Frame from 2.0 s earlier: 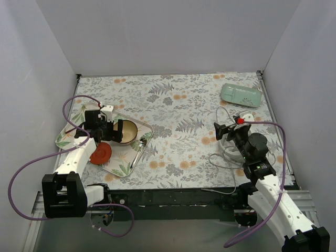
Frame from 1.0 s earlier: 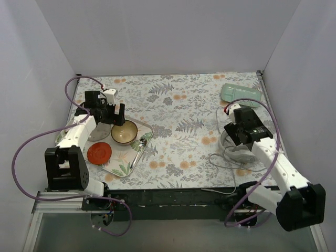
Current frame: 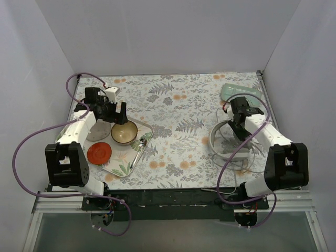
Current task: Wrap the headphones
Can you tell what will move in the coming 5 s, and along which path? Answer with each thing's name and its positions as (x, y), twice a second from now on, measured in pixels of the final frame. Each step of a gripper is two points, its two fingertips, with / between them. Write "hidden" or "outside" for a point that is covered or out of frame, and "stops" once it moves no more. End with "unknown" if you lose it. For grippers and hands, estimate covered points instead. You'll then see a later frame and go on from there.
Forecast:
white headphones with cable: (231, 140) (177, 103) (167, 106) (162, 104) (154, 97) (148, 81) (144, 60) (143, 58) (151, 84) (168, 110) (175, 111)
robot's left gripper: (113, 117)/(128, 121) (125, 91)/(140, 97) (147, 92)/(162, 103) (145, 91)/(146, 92) (139, 91)/(141, 92) (126, 69)/(128, 70) (122, 50)/(124, 50) (118, 51)/(120, 51) (136, 78)/(138, 79) (153, 91)/(154, 93) (164, 98)/(165, 99)
robot's right gripper: (244, 138)/(249, 135) (189, 103)/(194, 100) (176, 107)/(181, 105) (175, 108)/(180, 106) (177, 108)/(190, 94) (188, 134)/(197, 117) (188, 138)/(195, 125) (196, 125)/(196, 125) (181, 107)/(181, 107) (204, 67)/(204, 67) (212, 68)/(212, 68)

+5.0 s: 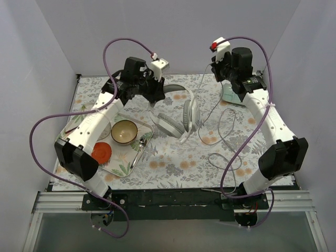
white headphones with cable: (175, 111) (180, 93) (168, 37) (126, 15) (118, 32) (149, 70) (166, 88) (172, 98) (177, 85) (177, 56) (169, 28)
robot's left gripper: (164, 97)/(165, 98) (172, 84)/(173, 84) (153, 36)/(154, 36) (111, 23)/(112, 21) (98, 40)/(99, 39) (119, 61)/(121, 61) (141, 67)/(143, 68) (160, 87)/(162, 88) (166, 64)/(167, 66) (159, 36)/(162, 36) (143, 18)/(145, 18)
robot's right gripper: (212, 69)/(212, 69) (190, 80)/(193, 78) (166, 101)/(171, 96) (154, 128)/(154, 128) (129, 144)/(129, 144) (147, 107)/(147, 107) (215, 65)/(215, 65) (217, 71)/(217, 71) (187, 86)/(189, 84) (170, 102)/(173, 100) (166, 132)/(166, 132)

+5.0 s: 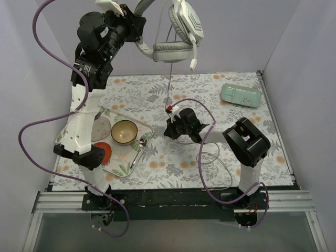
white headphones with cable: (169, 26) (142, 23) (138, 41) (162, 82) (174, 103) (178, 100) (181, 81) (183, 61) (180, 44) (167, 30) (163, 47)
robot's left gripper: (141, 18)/(144, 18) (121, 28)/(123, 27) (114, 38)/(116, 38) (144, 73)/(146, 74) (156, 80)/(158, 81) (166, 93)/(167, 95) (170, 71)/(172, 72) (165, 45)/(167, 46) (156, 33)/(158, 33) (142, 32)/(144, 31) (137, 42)/(139, 42)
robot's right gripper: (164, 133)/(164, 133) (143, 144)/(143, 144) (146, 142)/(146, 142) (187, 93)/(187, 93) (229, 65)/(229, 65) (225, 74)/(225, 74) (190, 92)/(193, 90) (176, 108)/(180, 105) (177, 127)/(177, 127) (159, 130)/(159, 130) (155, 134)/(155, 134)

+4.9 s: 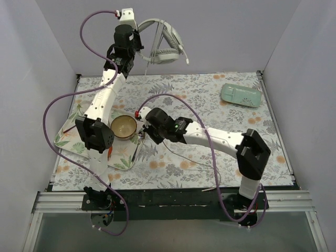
white headphones with cable: (160, 41) (172, 66) (175, 94) (179, 102) (183, 97) (189, 68) (188, 51) (188, 45) (181, 43) (179, 45) (175, 70)
robot's left gripper: (136, 37)/(138, 37) (147, 52)/(149, 53) (158, 76)/(160, 77) (165, 81)/(167, 82) (171, 75)/(173, 77) (173, 46)/(175, 47) (168, 32)/(170, 33) (165, 28)/(167, 28) (152, 21)/(155, 22) (153, 29)/(155, 29) (164, 51)/(166, 52)
robot's right gripper: (152, 138)/(152, 138) (186, 119)/(186, 119) (212, 75)/(212, 75) (229, 66)/(229, 66) (214, 75)/(214, 75) (187, 90)/(189, 88) (178, 112)/(181, 110) (167, 115)/(167, 115) (156, 129)/(156, 129) (170, 134)/(170, 134) (196, 116)/(196, 116)

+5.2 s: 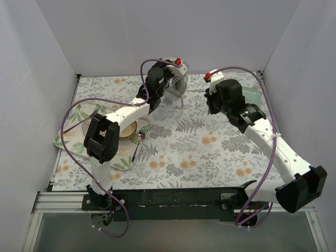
white headphones with cable: (174, 78) (178, 104) (184, 115) (191, 102) (191, 94) (193, 89) (193, 91) (190, 106) (190, 110) (187, 110) (186, 110)
robot's left gripper: (161, 59)/(163, 61) (166, 79)/(168, 81) (176, 94)/(177, 96) (178, 84)/(180, 85) (177, 78)/(179, 79) (177, 76)/(179, 77) (172, 87)/(174, 87) (167, 105)/(169, 104) (168, 110)/(170, 110) (166, 110)/(169, 109) (158, 111)/(172, 111)
robot's right gripper: (207, 102)/(207, 102) (222, 86)/(222, 86) (210, 91)/(210, 91) (197, 101)/(199, 100) (195, 102)/(198, 101) (193, 106)/(196, 105) (188, 120)/(188, 120) (186, 128)/(186, 128) (187, 137)/(187, 139) (193, 137)/(193, 139) (201, 128)/(203, 130)

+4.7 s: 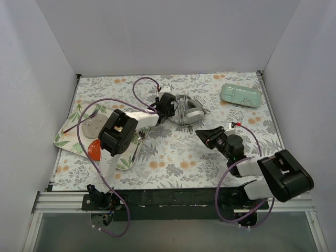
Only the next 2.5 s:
robot's left gripper: (164, 110)/(170, 110) (156, 106)/(172, 107) (144, 91)/(161, 98) (105, 106)/(123, 108) (103, 112)/(121, 114) (104, 112)/(123, 114)
robot's right gripper: (197, 130)/(198, 132) (205, 120)/(207, 121) (213, 96)/(223, 96) (238, 97)/(248, 101) (234, 101)/(244, 104) (233, 102)/(243, 104)

